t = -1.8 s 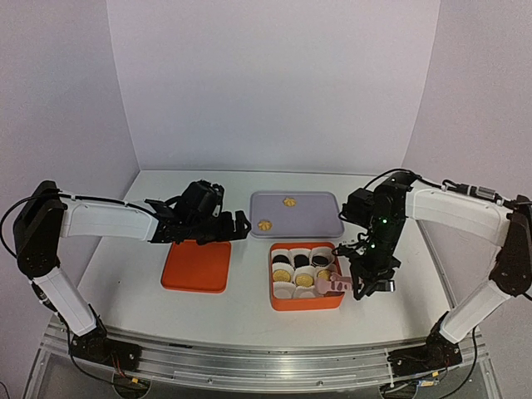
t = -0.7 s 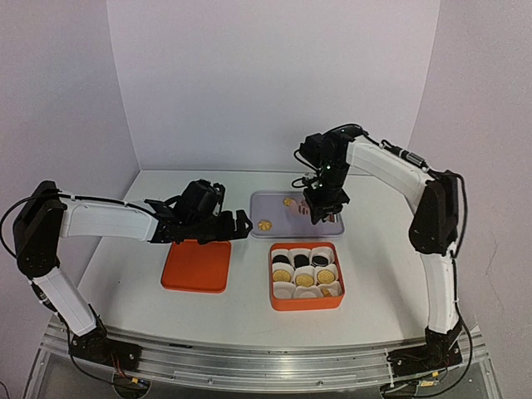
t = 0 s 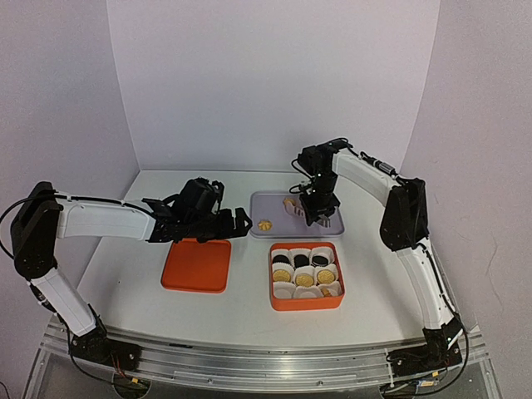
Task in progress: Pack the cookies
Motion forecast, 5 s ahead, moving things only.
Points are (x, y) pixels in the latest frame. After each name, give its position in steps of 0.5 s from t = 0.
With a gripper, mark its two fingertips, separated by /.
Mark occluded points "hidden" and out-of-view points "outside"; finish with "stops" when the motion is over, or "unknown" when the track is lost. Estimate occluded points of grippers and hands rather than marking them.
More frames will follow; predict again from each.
pink-tipped metal tongs: (308, 214) (303, 218) (302, 217) (300, 217) (298, 216) (308, 203) (310, 198) (279, 206) (282, 208) (291, 212) (318, 213)
golden swirl cookie: (289, 202) (291, 202) (290, 202) (285, 200) (281, 198) (274, 198) (270, 199) (270, 199) (275, 202) (285, 207) (309, 220)
robot's left gripper: (220, 230)/(250, 224) (219, 230)/(249, 224) (218, 230)/(248, 224) (217, 230)/(246, 223) (212, 229)/(243, 222) (212, 229)/(243, 221) (215, 228)/(245, 221) (219, 228)/(248, 220) (218, 228)/(248, 220) (215, 230)/(244, 222) (211, 229)/(240, 220)
robot's right gripper: (310, 224)/(319, 222) (305, 230)/(314, 228) (303, 229)/(310, 227) (303, 228)/(308, 227) (302, 225)/(304, 224) (308, 212)/(311, 211) (312, 210)/(315, 209) (278, 215)/(281, 216) (271, 216)/(272, 218) (285, 221)/(286, 222) (316, 228)/(318, 229)

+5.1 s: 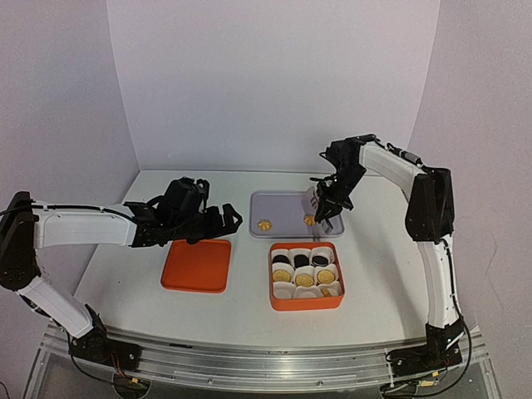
pink-tipped metal tongs: (320, 209) (332, 210) (323, 218) (322, 219) (322, 219) (330, 225) (335, 237) (337, 275) (341, 286) (340, 290) (338, 290)
golden swirl cookie: (310, 220) (310, 220) (310, 220) (310, 220) (311, 219) (312, 224) (308, 236) (310, 279) (314, 290) (310, 293) (308, 295)
robot's left gripper: (211, 229)/(240, 220) (211, 229)/(240, 221) (212, 231)/(241, 222) (212, 231)/(241, 223) (212, 231)/(241, 223) (212, 231)/(242, 223) (216, 229)/(246, 222) (219, 231)/(249, 225) stops
robot's right gripper: (317, 220)/(319, 221) (334, 222)/(343, 221) (326, 227)/(335, 225) (328, 227)/(337, 224) (328, 229)/(332, 228) (337, 214)/(341, 213) (340, 249)/(344, 248) (341, 291)/(345, 290) (347, 297)/(351, 296) (347, 304)/(351, 302) (345, 305)/(352, 301)

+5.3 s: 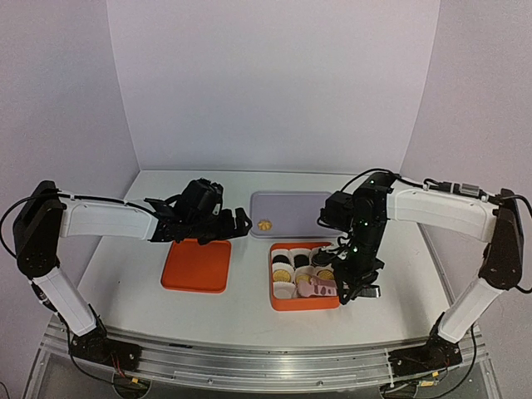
pink-tipped metal tongs: (337, 289) (335, 282) (321, 252) (291, 233) (281, 231) (280, 231) (287, 229) (296, 226) (306, 225) (328, 260) (332, 279)
golden swirl cookie: (264, 225) (264, 225) (264, 225) (264, 225) (264, 225) (264, 224) (267, 222) (271, 221) (275, 222) (283, 261) (285, 284)
robot's right gripper: (342, 302)/(350, 298) (340, 293)/(347, 290) (327, 254)/(334, 251) (288, 239)/(295, 236) (284, 240)/(294, 236) (283, 241)/(292, 237) (284, 239)/(289, 237) (291, 234)/(294, 233) (313, 237)/(317, 235) (351, 274)/(353, 272) (340, 292)/(342, 291)

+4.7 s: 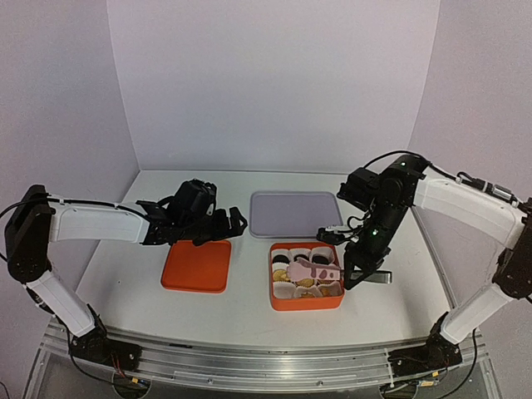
pink-tipped metal tongs: (337, 273) (329, 283) (325, 282) (324, 282) (323, 282) (322, 282) (340, 259) (366, 252) (375, 255) stops
golden swirl cookie: (287, 277) (283, 289) (281, 289) (282, 290) (282, 291) (286, 294) stops
orange square lid: (196, 265) (196, 265) (196, 265) (196, 265) (196, 265) (196, 265) (196, 265) (196, 265) (196, 265) (201, 258) (210, 250)
robot's left gripper: (215, 232)/(245, 224) (215, 232)/(245, 224) (216, 233)/(245, 225) (216, 233)/(245, 225) (216, 233)/(245, 224) (216, 233)/(245, 224) (216, 233)/(245, 224) (188, 236)/(218, 224) (152, 253)/(178, 240) (162, 263)/(177, 258) (179, 256)/(179, 256)
robot's right gripper: (346, 287)/(348, 285) (339, 294)/(341, 292) (334, 293)/(336, 291) (334, 293)/(336, 291) (331, 293)/(335, 290) (329, 293)/(335, 290) (342, 272)/(348, 269) (378, 247)/(386, 247) (367, 265)/(384, 266) (363, 252)/(391, 256) (363, 245)/(392, 250)

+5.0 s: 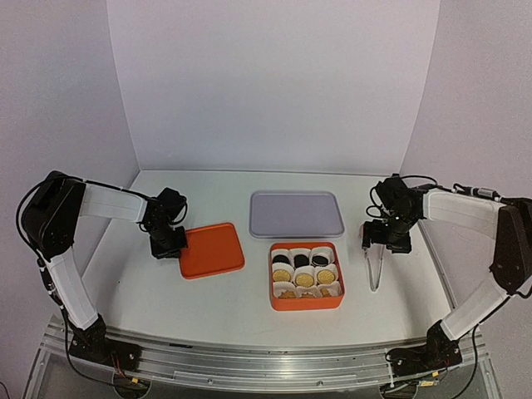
orange square lid: (210, 250) (224, 241) (226, 213) (235, 229) (239, 236) (238, 233) (285, 182) (308, 211) (313, 249) (312, 263) (312, 268)
robot's left gripper: (179, 256)/(179, 256) (192, 235)/(192, 235) (190, 205)/(190, 205) (198, 223)/(198, 223) (206, 229)/(206, 229) (200, 221)/(221, 216) (157, 149)/(189, 133) (212, 197)/(240, 187) (238, 225)/(260, 215) (246, 242)/(269, 234) (248, 245)/(272, 238)
robot's right gripper: (364, 246)/(392, 250) (327, 244)/(345, 233) (295, 258)/(293, 220) (280, 252)/(276, 214) (273, 243)/(271, 222) (272, 237)/(272, 235) (286, 205)/(286, 204) (327, 198)/(327, 200) (336, 243)/(336, 244) (333, 257)/(334, 260) (336, 262)/(337, 268)

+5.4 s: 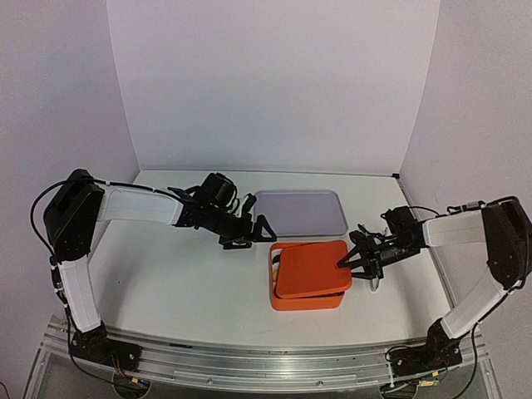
robot's left gripper: (251, 246)/(275, 239) (252, 250)/(276, 244) (257, 253)/(282, 248) (259, 259)/(284, 253) (262, 259)/(285, 254) (267, 257)/(282, 254) (266, 258)/(280, 255) (265, 256)/(275, 254) (258, 256)/(277, 253) (251, 255)/(276, 251) (262, 280)/(281, 276)
robot's right gripper: (339, 265)/(342, 273) (346, 271)/(351, 278) (347, 272)/(352, 278) (345, 272)/(349, 277) (340, 262)/(344, 266) (338, 261)/(342, 265) (331, 262)/(337, 265) (329, 262)/(336, 265) (327, 261)/(336, 265) (331, 260)/(345, 266) (330, 276)/(339, 280)

